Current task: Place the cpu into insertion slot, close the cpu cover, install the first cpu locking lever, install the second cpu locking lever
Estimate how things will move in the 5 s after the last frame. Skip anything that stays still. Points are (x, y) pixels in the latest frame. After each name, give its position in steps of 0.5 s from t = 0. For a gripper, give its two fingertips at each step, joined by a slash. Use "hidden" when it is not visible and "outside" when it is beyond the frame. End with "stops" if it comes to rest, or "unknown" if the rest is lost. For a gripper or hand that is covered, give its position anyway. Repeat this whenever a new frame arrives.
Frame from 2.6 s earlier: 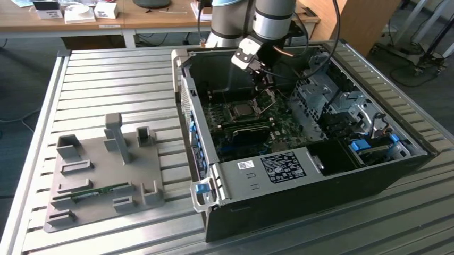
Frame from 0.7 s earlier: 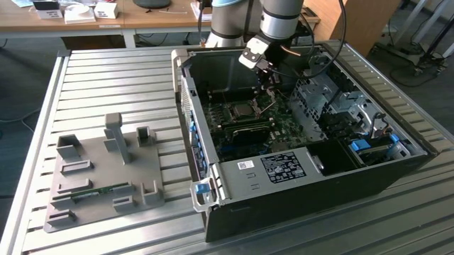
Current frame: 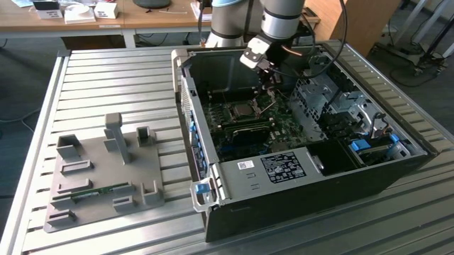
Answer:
gripper: (263, 94)/(263, 93) (265, 93)/(265, 93) (265, 93)/(265, 93) (265, 93)/(265, 93) (267, 93)/(267, 93) (269, 93)/(269, 93) (271, 93)/(270, 92) (272, 92)/(272, 92) (273, 92)/(273, 92) stops

